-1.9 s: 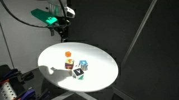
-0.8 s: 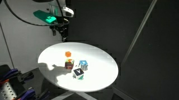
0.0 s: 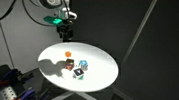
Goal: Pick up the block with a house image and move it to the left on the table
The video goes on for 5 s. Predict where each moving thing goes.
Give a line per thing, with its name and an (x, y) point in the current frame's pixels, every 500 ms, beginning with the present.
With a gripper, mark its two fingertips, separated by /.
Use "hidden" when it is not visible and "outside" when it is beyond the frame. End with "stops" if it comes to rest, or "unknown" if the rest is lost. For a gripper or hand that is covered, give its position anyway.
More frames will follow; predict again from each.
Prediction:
gripper: (69, 42)/(61, 39) (72, 45)/(65, 42) (74, 48)/(66, 46) (73, 52)/(65, 50) (73, 53)/(64, 51) (73, 53)/(65, 51) (72, 54)/(64, 52) (72, 56)/(63, 53) (73, 57)/(64, 55) (73, 58)/(64, 56) (74, 59)/(65, 57)

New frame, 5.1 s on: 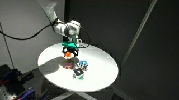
multicolored picture block: (69, 64) (69, 64) (69, 64) (69, 64) (69, 64) (69, 64) (69, 64) (69, 64) (68, 63) (65, 60) (63, 57)
gripper: (74, 59)/(65, 57) (74, 60)/(65, 58) (73, 61)/(65, 59) (73, 63)/(65, 61) (73, 63)/(64, 61) (72, 63)/(66, 62) (71, 63)/(68, 62) (70, 62)/(69, 62) (69, 60)/(69, 60) (66, 57)/(66, 57) (62, 54)/(62, 54)

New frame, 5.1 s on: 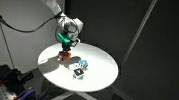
multicolored picture block: (63, 56) (68, 55) (68, 55) (68, 55) (68, 55) (68, 54) (63, 55) (59, 54) stops
gripper: (63, 53)/(63, 53) (67, 52)/(66, 52) (66, 52)/(66, 52) (66, 52)/(66, 52) (67, 52)/(67, 52) (66, 51)/(66, 51) (61, 52)/(61, 52) (56, 52)/(56, 51) (56, 51)/(56, 51) (56, 52)/(56, 51) (57, 51)/(57, 50)

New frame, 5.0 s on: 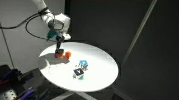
multicolored picture block: (59, 54) (59, 54) (60, 55) (59, 58) stops
gripper: (57, 51)/(57, 50) (58, 50)/(58, 50) (57, 52)/(57, 52) (57, 54)/(57, 54) (55, 55)/(58, 52) (54, 54)/(56, 50) (54, 54)/(55, 49) (52, 53)/(51, 48) (49, 51)/(46, 46) (45, 50)/(43, 44) (44, 47)/(40, 42)

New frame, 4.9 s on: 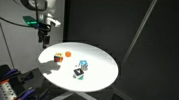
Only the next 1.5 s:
gripper: (44, 48)/(40, 43) (45, 44)/(40, 38) (42, 41)/(37, 36) (39, 41)/(34, 35)

